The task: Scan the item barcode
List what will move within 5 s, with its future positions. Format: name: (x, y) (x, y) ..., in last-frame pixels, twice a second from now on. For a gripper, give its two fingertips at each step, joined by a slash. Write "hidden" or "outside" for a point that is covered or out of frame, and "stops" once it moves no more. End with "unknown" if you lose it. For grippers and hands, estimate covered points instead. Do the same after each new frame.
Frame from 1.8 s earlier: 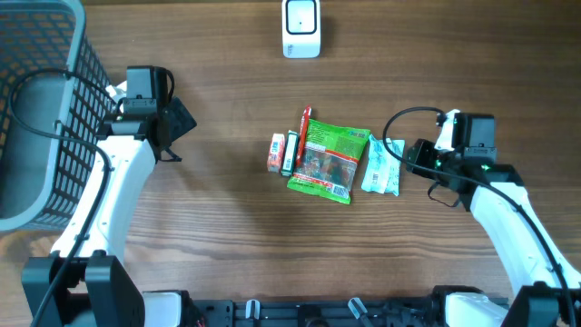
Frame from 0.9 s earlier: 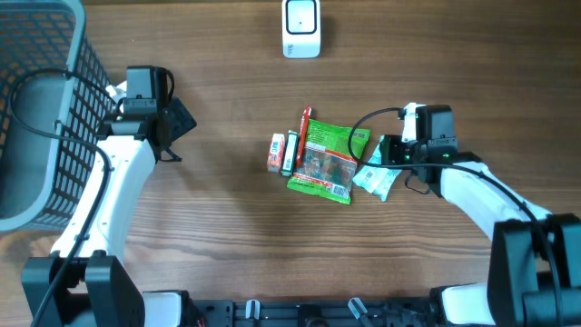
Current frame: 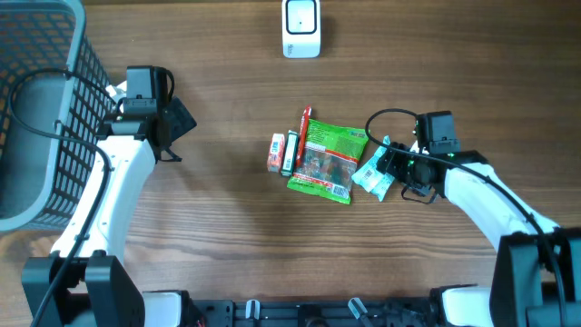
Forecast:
light teal packet: (379, 169) (379, 167) (379, 165) (385, 161) (397, 151) (401, 152) (414, 135) (388, 33) hidden hidden (314, 8)
robot's right gripper: (379, 162)/(402, 176) (378, 158)/(395, 170) (385, 151)/(402, 165) (390, 161)/(391, 161) (396, 143)/(398, 143) (401, 140)/(403, 140) (411, 131)/(413, 131) (406, 12)/(410, 11) outside outside outside

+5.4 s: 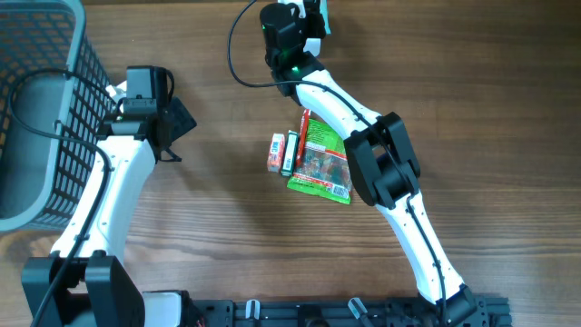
light teal packet: (314, 14) hidden hidden (465, 131) (453, 148) stops
robot's right gripper: outside outside (437, 27)/(441, 26) (469, 119)/(472, 120) (440, 138)/(463, 141) (422, 114)/(458, 121) (317, 120)/(340, 123) (289, 125)/(301, 127) (295, 131)/(306, 134) (297, 127)/(307, 130) (294, 125)/(309, 131)

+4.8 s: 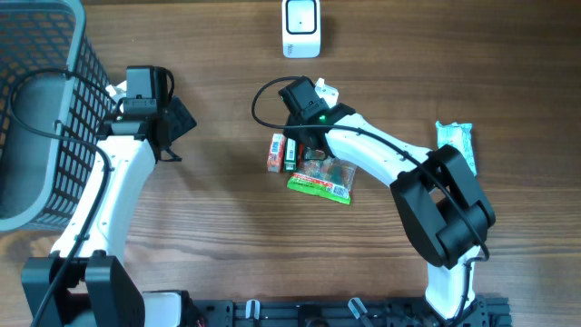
red stick sachet: (302, 136) (302, 136) (302, 136) (302, 136) (303, 136) (303, 136) (344, 139) (387, 145) (394, 152) (398, 156) (397, 157)
robot's right gripper: (295, 126)/(309, 131) (291, 121)/(308, 127) (300, 118)/(313, 124) (300, 126)/(310, 131) (299, 130)/(308, 133) (302, 132)/(303, 133) (342, 110)/(342, 110) (389, 145)/(389, 145) (380, 154)/(391, 152) (404, 150)/(415, 150) (397, 158)/(404, 158)

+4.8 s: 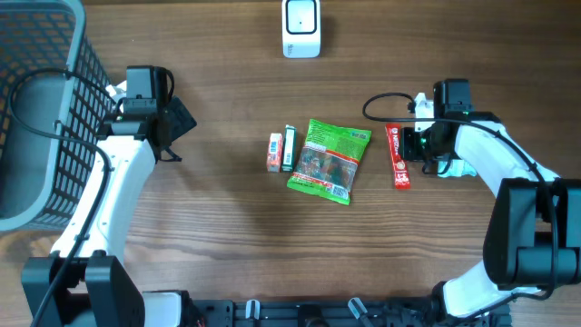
red stick sachet: (398, 156) (395, 158) (391, 157) (388, 155) (386, 152) (386, 152) (386, 152) (386, 152) (392, 155) (435, 163) (438, 143)
robot's right gripper: (399, 151)/(406, 151) (394, 162)/(403, 163) (393, 172)/(404, 174) (382, 167)/(394, 170) (389, 156)/(389, 156) (387, 145)/(397, 151) (387, 144)/(397, 150) (387, 142)/(397, 149) (392, 145)/(393, 145) (441, 147)/(441, 148) (436, 145)/(437, 145)

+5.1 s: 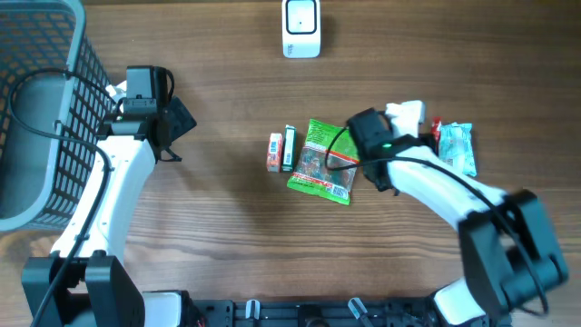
red stick sachet: (436, 138) (414, 133) (407, 134) (389, 137) (391, 142) (411, 137) (408, 145) (404, 149) stops
robot's right gripper: (432, 142)/(432, 142) (412, 131)/(413, 131) (405, 136)/(405, 136) (389, 141)/(389, 141) (394, 146)/(394, 145) (415, 133)/(415, 133) (405, 145)/(406, 144) (384, 143)/(400, 134) (397, 141)/(402, 140) (394, 166)/(399, 167) (397, 150)/(401, 151)

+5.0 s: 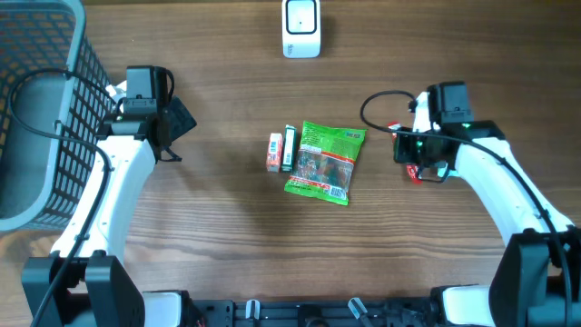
red stick sachet: (405, 153) (405, 153) (404, 153) (404, 157) (400, 159) (394, 160) (390, 161) (398, 165) (400, 165) (395, 159) (393, 154)
robot's right gripper: (397, 150)/(401, 151) (408, 155)/(408, 156) (410, 170)/(410, 170) (397, 157)/(400, 158) (414, 159)/(416, 159) (371, 173)/(375, 175) (391, 110)/(397, 112) (402, 142)/(407, 144) (406, 163)/(406, 163) (385, 179)/(385, 179) (386, 148)/(394, 151)

